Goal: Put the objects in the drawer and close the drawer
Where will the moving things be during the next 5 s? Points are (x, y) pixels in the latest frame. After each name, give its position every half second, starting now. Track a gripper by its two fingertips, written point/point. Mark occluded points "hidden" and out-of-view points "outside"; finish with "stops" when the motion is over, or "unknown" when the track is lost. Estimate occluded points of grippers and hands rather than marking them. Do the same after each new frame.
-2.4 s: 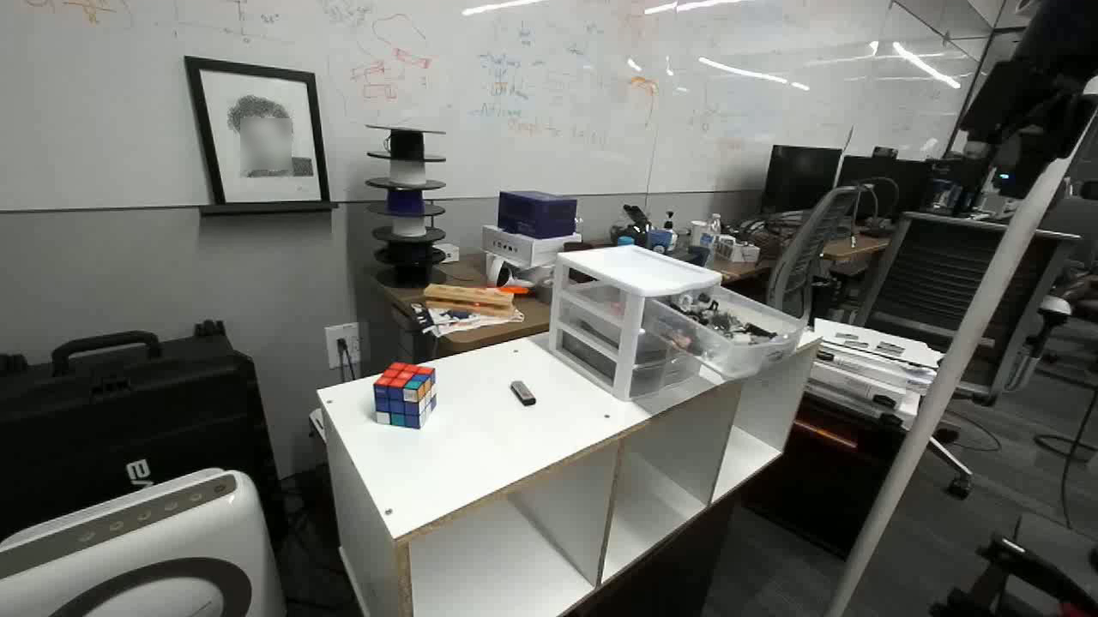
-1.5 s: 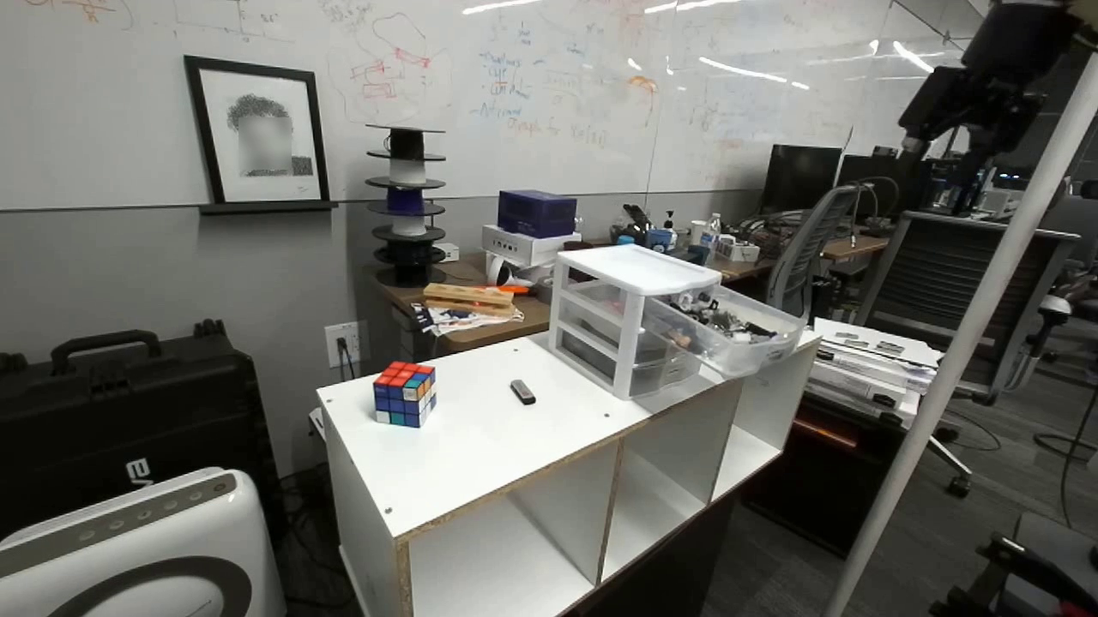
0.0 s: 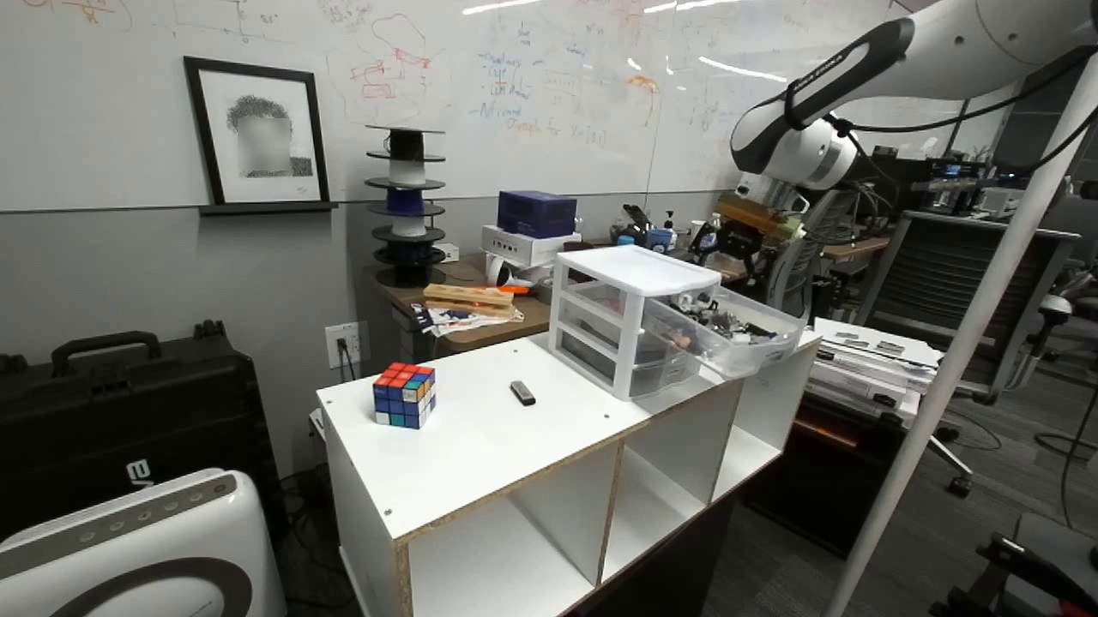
small orange item: hidden hidden hidden hidden hidden hidden (702, 249) (710, 205) (722, 185) stops
gripper: (739, 294)/(698, 277) (701, 306)/(662, 290) (694, 328)/(653, 315) (692, 331)/(671, 327) (697, 329)/(689, 329) (705, 296)/(697, 296) (704, 236)/(696, 236) (713, 201)/(704, 202) (725, 183)/(717, 186) stops

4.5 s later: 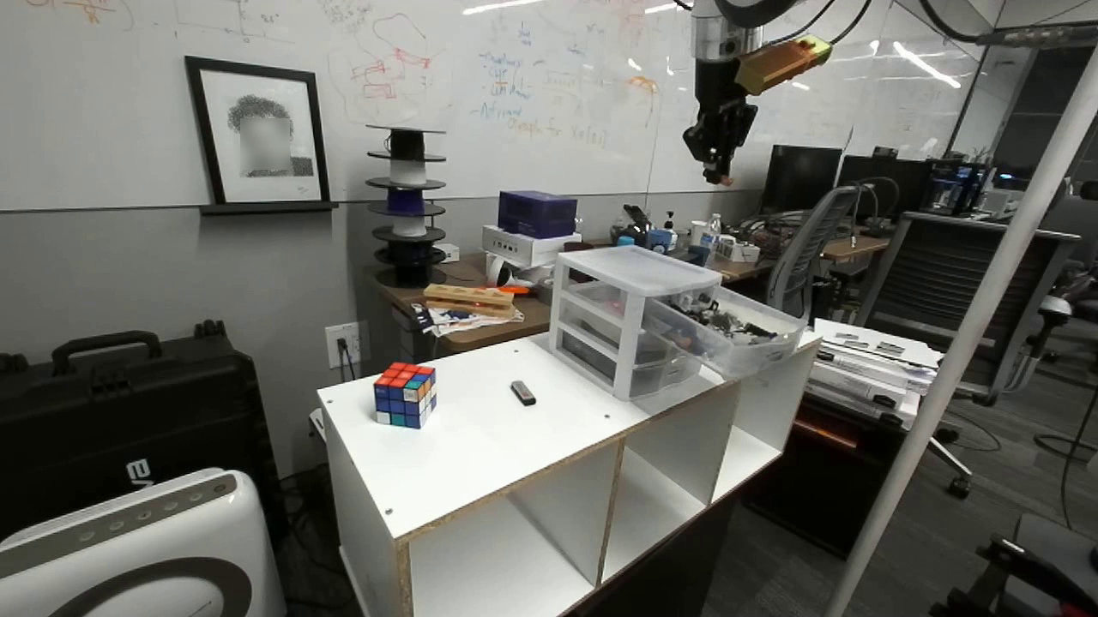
small orange item: (722, 180) (725, 185) (733, 222) (740, 262) (748, 302) (729, 316) stops
gripper: (722, 177)/(715, 181) (725, 181)/(718, 185) (711, 227)/(705, 231) (747, 277)/(743, 282) (747, 295)/(743, 301) (737, 287)/(723, 306) (782, 245)/(748, 269) (867, 280)/(823, 282) (823, 287)/(778, 275) (767, 312)/(722, 304) (795, 326)/(745, 325)

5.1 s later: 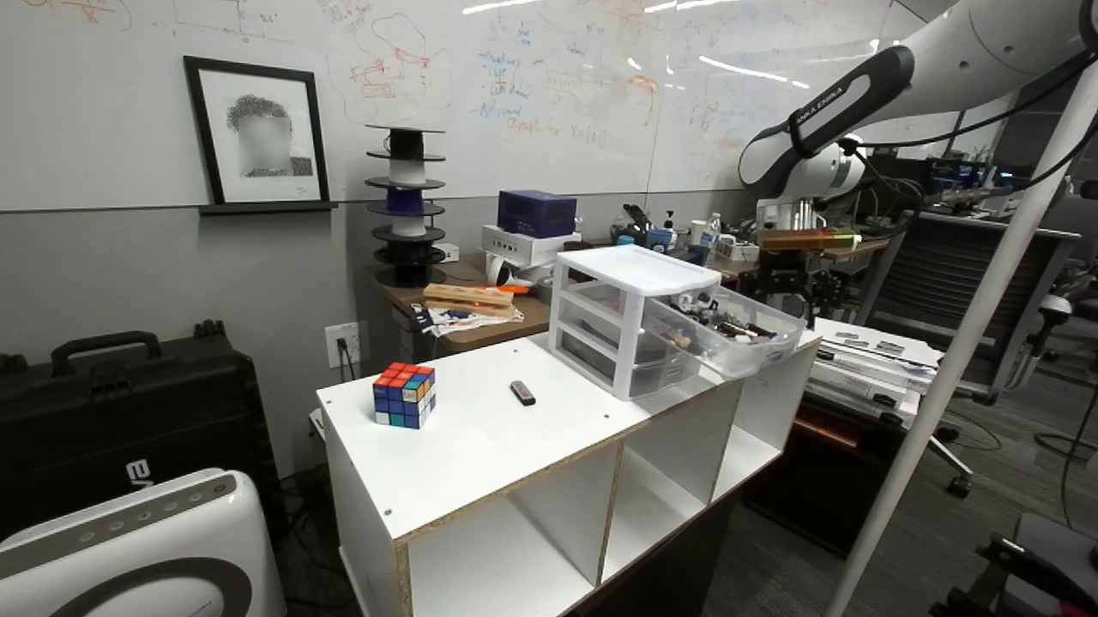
clear bag with green part: hidden hidden hidden hidden (741, 300) (748, 246) (748, 231) (739, 271) (761, 292) (739, 315) (716, 313)
gripper: (807, 328)/(756, 329) (801, 327)/(753, 330) (773, 334)/(730, 338) (761, 341)/(745, 343) (749, 311)/(743, 311) (757, 244)/(750, 245) (751, 225)/(745, 227) (743, 278)/(738, 282) (767, 297)/(764, 301) (743, 318)/(739, 322) (717, 311)/(706, 324)

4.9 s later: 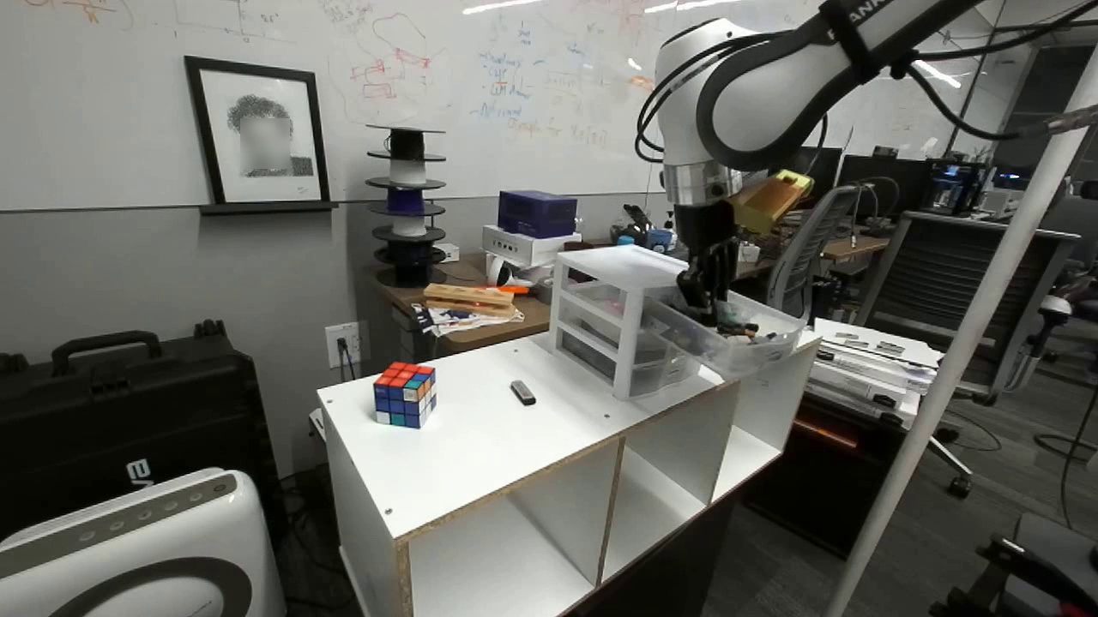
black USB stick: (523, 392) (523, 392) (523, 392) (523, 392) (523, 392) (523, 392) (523, 392) (523, 392) (530, 391) (529, 381) (506, 338)
gripper: (719, 314)/(710, 325) (723, 263)/(702, 292) (728, 249)/(709, 284) (619, 316)/(602, 366) (580, 343)/(547, 386) (551, 358)/(511, 391) (542, 377)/(499, 409) (540, 382)/(506, 407) (539, 391)/(527, 399) (539, 383)/(528, 391) (516, 338)/(504, 346)

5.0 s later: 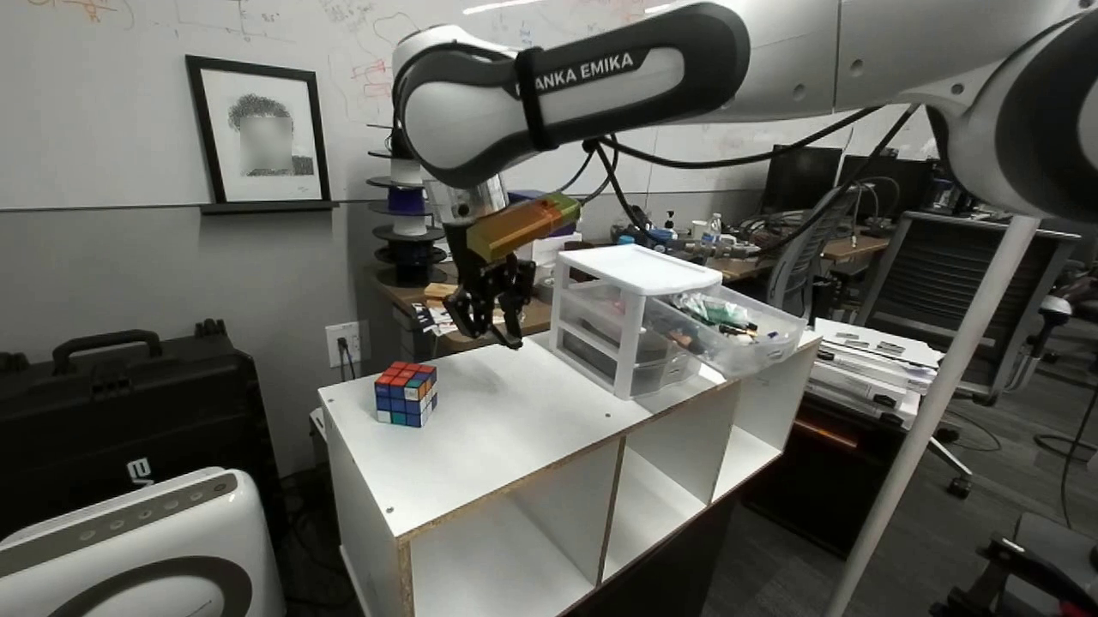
black USB stick: (506, 338) (559, 257) (612, 177) (689, 192) (739, 259) (757, 320) (752, 320) stops
gripper: (516, 338)/(504, 346) (550, 236)/(538, 246) (618, 168)/(606, 178) (704, 190)/(692, 198) (754, 262)/(743, 270) (764, 320)/(754, 329) (768, 289)/(743, 309) (817, 239)/(779, 272) (866, 261)/(841, 298) (856, 333)/(831, 369) (791, 365)/(776, 386)

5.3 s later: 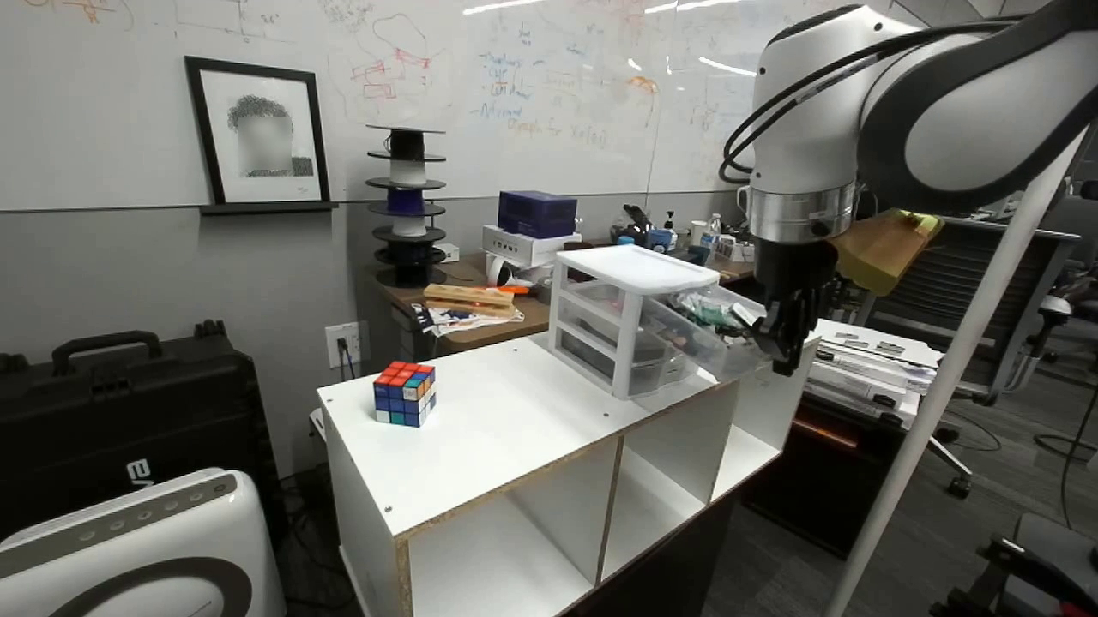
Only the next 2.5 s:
clear bag with green part: (703, 310) (669, 298) hidden hidden hidden hidden
black USB stick: (745, 319) (707, 300) hidden hidden hidden hidden
clear plastic drawer: (705, 327) (661, 304) (642, 291) stops
gripper: (786, 366)/(781, 373) (737, 332)/(735, 335) (708, 319)/(706, 321) (697, 311)/(694, 313) (714, 320)/(712, 321) (832, 210)/(830, 212)

